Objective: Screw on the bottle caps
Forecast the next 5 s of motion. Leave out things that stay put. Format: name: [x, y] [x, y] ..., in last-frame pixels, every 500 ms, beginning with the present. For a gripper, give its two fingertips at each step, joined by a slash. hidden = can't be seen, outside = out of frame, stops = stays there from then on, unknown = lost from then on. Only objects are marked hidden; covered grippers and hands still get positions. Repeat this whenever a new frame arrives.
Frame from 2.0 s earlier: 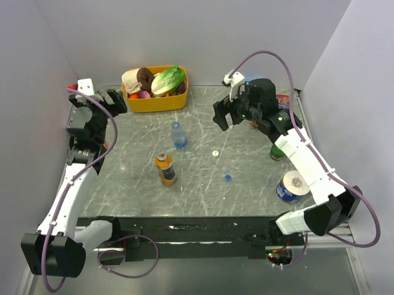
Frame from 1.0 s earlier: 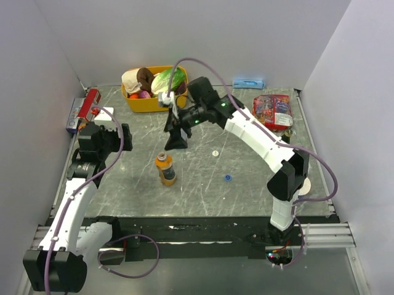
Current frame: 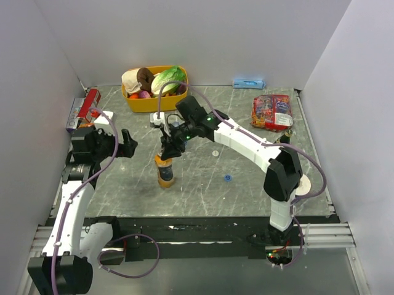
orange juice bottle: [164, 171] [176, 135] [168, 133] [164, 131] [162, 129] [156, 129] [151, 131] stops
robot's left gripper: [117, 139]/[137, 143] [137, 137]/[148, 152] [154, 136]/[162, 151] [168, 136]/[175, 152] [169, 135]/[173, 144] [158, 135]/[165, 144] [153, 137]/[161, 144] [153, 139]/[161, 146] stops
robot's right gripper: [162, 157]/[161, 152] [173, 121]/[174, 115] [166, 116]/[168, 110] [163, 115]/[164, 110] [167, 115]/[169, 104] [213, 135]/[213, 123] [217, 152]/[213, 139] [216, 156]/[212, 145] [216, 157]/[212, 148] [216, 159]/[213, 152] [216, 158]/[214, 153]

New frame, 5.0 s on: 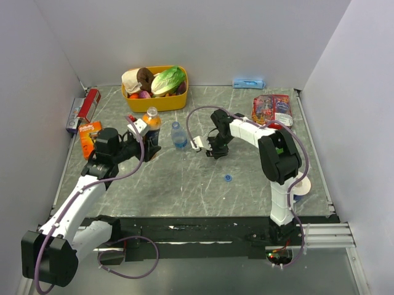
orange juice bottle: [151, 133] [164, 139] [170, 146] [173, 148] [174, 148] [175, 146] [175, 145] [175, 144] [173, 144] [171, 140] [172, 140]
white bottle cap: hidden [209, 119] hidden hidden hidden [192, 138] [191, 137] [191, 136] [187, 132] [186, 127] [186, 127]
robot's left gripper: [153, 140]/[161, 147] [164, 140]/[167, 151] [172, 147]/[174, 158] [175, 149]/[177, 160] [175, 152]/[177, 163] [177, 149]/[178, 160] [177, 148]/[179, 159] [178, 145]/[180, 156] [174, 144]/[178, 155] [170, 139]/[176, 149] [169, 139]/[175, 148]
robot's right gripper: [216, 158]/[214, 153] [209, 124]/[208, 116] [192, 137]/[190, 129] [193, 137]/[191, 129] [197, 137]/[196, 129] [195, 140]/[193, 132] [191, 137]/[189, 129] [193, 138]/[191, 130] [188, 136]/[186, 129] [185, 128]/[185, 121] [186, 128]/[189, 122]

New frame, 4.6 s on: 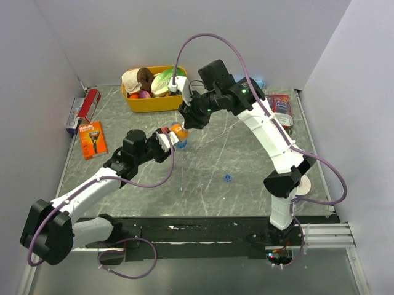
orange juice bottle: [171, 139] [172, 140] [173, 142] [176, 144] [178, 147] [179, 149] [180, 151] [180, 151] [180, 151] [177, 147] [174, 141]
white bottle cap: [185, 126] [186, 128] [187, 129] hidden hidden hidden [197, 145] hidden hidden [194, 138] [189, 129]
robot's left gripper: [169, 139]/[175, 148] [169, 139]/[175, 148] [172, 143]/[178, 152] [175, 145]/[181, 155] [181, 150]/[185, 160] [183, 151]/[185, 161] [184, 152]/[185, 162] [184, 151]/[185, 162] [184, 151]/[185, 162] [178, 147]/[181, 158] [171, 143]/[177, 151]
robot's right gripper: [185, 127]/[186, 121] [186, 127]/[189, 122] [186, 131]/[189, 123] [185, 133]/[189, 121] [180, 128]/[187, 110] [204, 138]/[202, 116] [207, 153]/[199, 134] [203, 151]/[197, 136] [201, 149]/[197, 141] [196, 141]/[194, 134] [190, 131]/[191, 125]

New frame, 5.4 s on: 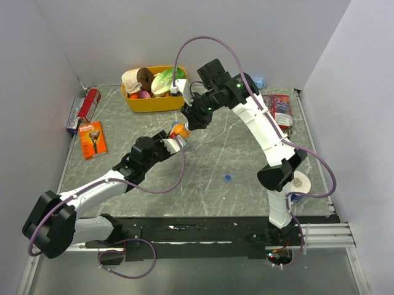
orange juice bottle: [173, 138] [174, 141] [175, 144] [178, 149] [182, 155] [186, 162] [184, 165] [183, 166] [183, 166] [181, 164] [178, 163]
white bottle cap: [187, 126] [188, 129] [188, 132] hidden [195, 143] [202, 154] hidden hidden hidden [198, 159] [193, 156]
robot's left gripper: [165, 135]/[172, 144] [164, 136]/[170, 145] [168, 143]/[175, 151] [175, 148]/[181, 157] [184, 160]/[188, 170] [188, 168]/[188, 179] [187, 170]/[186, 181] [187, 169]/[186, 180] [187, 168]/[186, 179] [181, 163]/[183, 174] [170, 156]/[175, 166]
robot's right gripper: [189, 129]/[190, 123] [190, 133]/[192, 128] [189, 135]/[191, 128] [188, 138]/[192, 126] [195, 136]/[199, 119] [218, 166]/[212, 145] [212, 172]/[202, 154] [209, 168]/[201, 153] [205, 168]/[200, 158] [199, 160]/[197, 153] [196, 162]/[197, 155]

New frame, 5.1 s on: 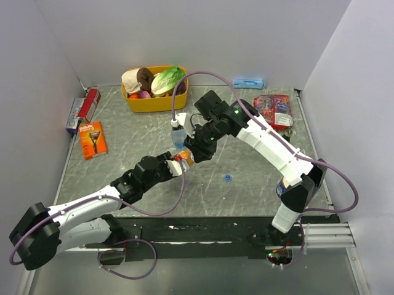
orange juice bottle: [177, 163] [178, 166] [184, 175] [185, 176] [185, 176] [183, 172] [180, 162] [182, 164] [187, 173] [189, 173] [191, 172]
white bottle cap: [193, 155] hidden [201, 172] [202, 175] [201, 175] hidden [196, 155] [201, 160] [206, 173] stops
robot's left gripper: [169, 155]/[174, 165] [171, 160]/[176, 170] [185, 179]/[185, 190] [185, 178]/[185, 190] [186, 178]/[186, 190] [184, 174]/[185, 185] [170, 153]/[174, 163] [173, 159]/[177, 169] [184, 173]/[183, 184] [187, 175]/[185, 186] [188, 174]/[186, 185]
robot's right gripper: [196, 162]/[197, 155] [200, 164]/[201, 142] [215, 175]/[209, 155] [210, 185]/[200, 172] [205, 181]/[199, 172] [201, 172]/[197, 165] [194, 156]/[197, 152] [194, 141]/[197, 132] [217, 176]/[213, 158] [211, 176]/[205, 162] [214, 179]/[208, 167]

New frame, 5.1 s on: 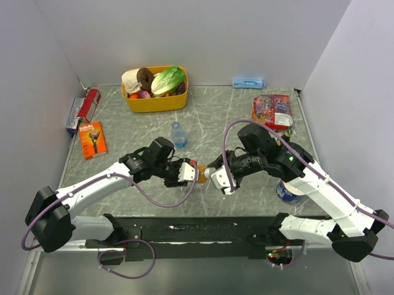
orange juice bottle: [191, 172] [190, 163] [187, 155] [184, 150] [187, 154] [188, 156] [188, 154] [187, 148] [199, 147] [224, 142] [234, 130]
white bottle cap: [208, 173] [206, 160] [204, 148] [201, 142] [203, 146] [204, 149] [202, 145] [200, 137] [208, 133] [224, 132] hidden
robot's left gripper: [188, 173]/[187, 184] [187, 171]/[186, 182] [172, 149]/[177, 158] [173, 145]/[178, 154] [183, 155]/[187, 165] [187, 162]/[188, 173] [187, 162]/[188, 172] [186, 152]/[191, 162] [186, 149]/[195, 169] [178, 165]/[184, 185] [178, 164]/[184, 185]
robot's right gripper: [214, 179]/[208, 167] [209, 171]/[207, 164] [201, 144]/[204, 142] [203, 137]/[206, 138] [214, 141]/[216, 127] [206, 151]/[205, 136] [203, 151]/[203, 144] [199, 134]/[201, 129] [204, 138]/[207, 133] [232, 123]/[236, 118] [235, 115]/[239, 111]

